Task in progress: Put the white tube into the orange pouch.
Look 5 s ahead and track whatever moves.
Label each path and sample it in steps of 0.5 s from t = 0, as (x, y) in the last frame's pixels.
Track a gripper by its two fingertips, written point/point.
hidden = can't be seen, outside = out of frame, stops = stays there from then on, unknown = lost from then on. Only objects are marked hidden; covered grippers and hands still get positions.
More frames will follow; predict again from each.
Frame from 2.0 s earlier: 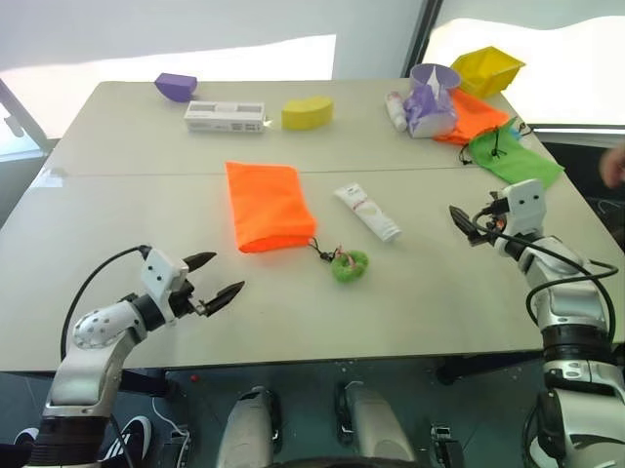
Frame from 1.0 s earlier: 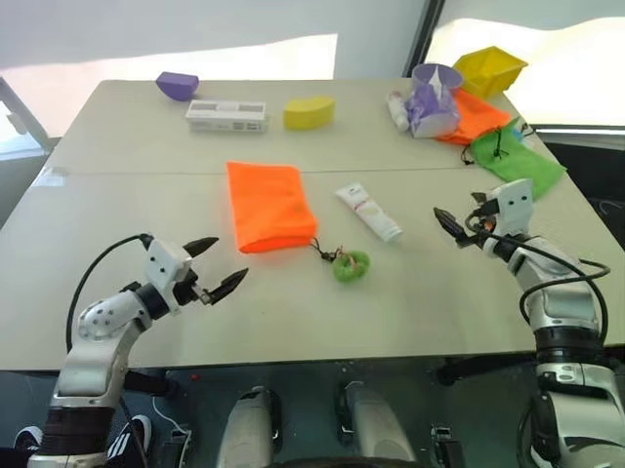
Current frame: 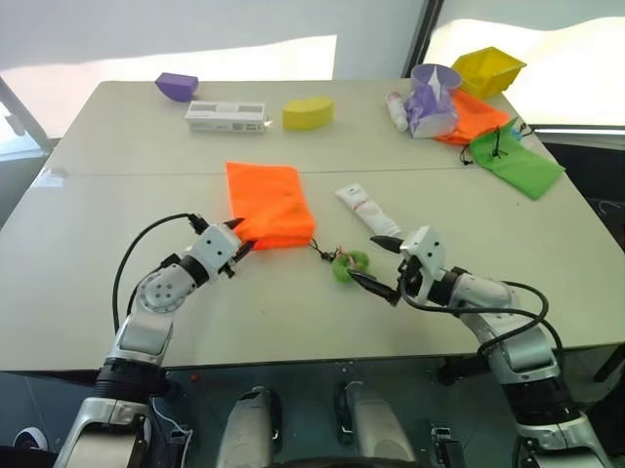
orange drawstring pouch: (269, 207) (267, 207) (266, 208) (266, 210) (267, 210) (262, 211) (258, 213) (254, 214) (251, 217) (248, 221) (241, 223)
white tube: (369, 213) (369, 213) (368, 213) (367, 213) (341, 235) (325, 271) (323, 261) (321, 252) (305, 250) (286, 249) (259, 247)
green fuzzy keychain: (350, 265) (350, 265) (350, 265) (350, 265) (350, 265) (348, 259) (347, 250) (346, 242) (344, 240) (342, 238) (338, 237)
left gripper: (245, 218)/(257, 240) (251, 232)/(253, 239) (251, 235)/(253, 241) (251, 238)/(254, 244) (253, 241)/(256, 247) (257, 243)/(261, 248) (265, 246)/(269, 249) (273, 248)/(277, 251) (269, 255)/(273, 257) (263, 258)/(267, 261) (260, 262)/(264, 265)
right gripper: (347, 270)/(370, 238) (358, 229)/(389, 202) (370, 228)/(395, 204) (373, 233)/(390, 214) (355, 261)/(370, 243) (342, 295)/(358, 275) (338, 284)/(353, 265) (334, 274)/(348, 256) (318, 273)/(332, 255) (299, 271)/(313, 252) (276, 267)/(288, 249)

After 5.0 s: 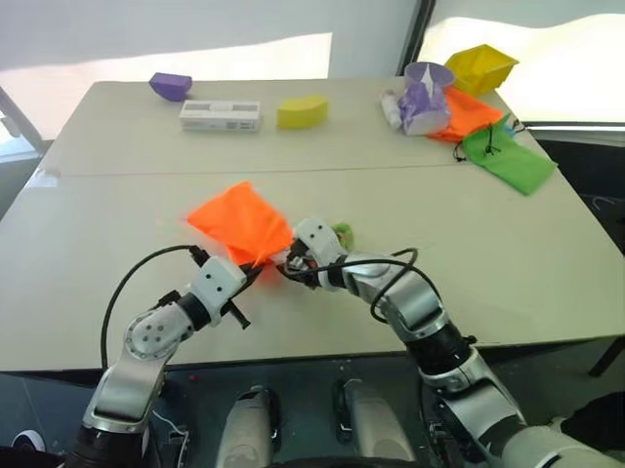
orange drawstring pouch: (241, 223) (228, 227) (222, 228) (226, 233) (229, 234) (226, 235) (226, 236) (226, 237) (232, 238) (232, 244) (239, 243)
white tube: (259, 247) (245, 241) (241, 239) (243, 242) (243, 242) (241, 243) (239, 245) (236, 247) (238, 252) (239, 254) hidden
green fuzzy keychain: (338, 237) (338, 237) (332, 236) (334, 236) hidden (335, 244) (341, 256) (347, 268) (358, 268) stops
left gripper: (260, 262)/(264, 265) (263, 260)/(267, 264) (255, 258)/(259, 262) (258, 267)/(262, 271) (252, 274)/(256, 277) (241, 275)/(245, 279) (230, 273)/(234, 278) (219, 272)/(223, 278) (240, 281)/(244, 285) (235, 281)/(252, 302) (264, 229)/(279, 256)
right gripper: (276, 267)/(288, 249) (258, 265)/(269, 246) (252, 263)/(263, 243) (257, 279)/(276, 245) (297, 263)/(313, 228) (327, 256)/(339, 224) (332, 269)/(341, 246) (336, 281)/(342, 267) (344, 284)/(350, 273) (346, 284)/(351, 274) (348, 279)/(353, 270)

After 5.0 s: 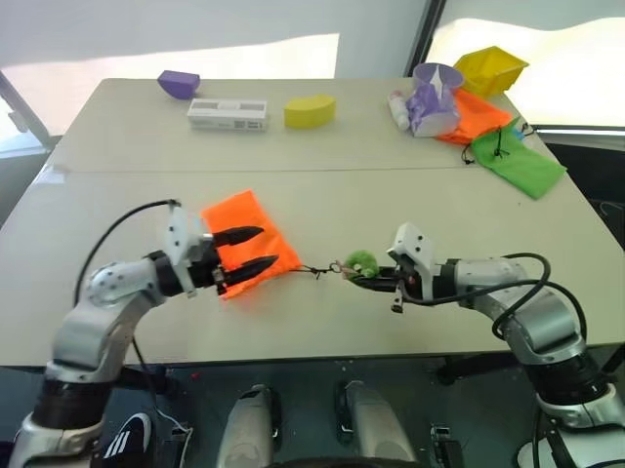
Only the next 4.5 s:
green fuzzy keychain: (360, 266) (357, 260) (355, 254) (355, 253) (355, 253) (355, 253) (355, 253) (373, 221) (390, 199) (373, 217)
left gripper: (264, 229)/(279, 256) (315, 237)/(320, 266) (326, 250)/(321, 275) (320, 255)/(315, 276) (320, 256)/(316, 273) (320, 259)/(317, 270) (319, 261)/(317, 267) (285, 261)/(283, 268) (272, 267)/(270, 275) (283, 249)/(277, 284)
right gripper: (348, 279)/(353, 270) (345, 273)/(351, 265) (343, 266)/(349, 259) (343, 264)/(349, 257) (343, 264)/(349, 257) (343, 264)/(349, 257) (343, 264)/(349, 257) (366, 228)/(372, 221) (386, 206)/(392, 199) (382, 224)/(406, 202)

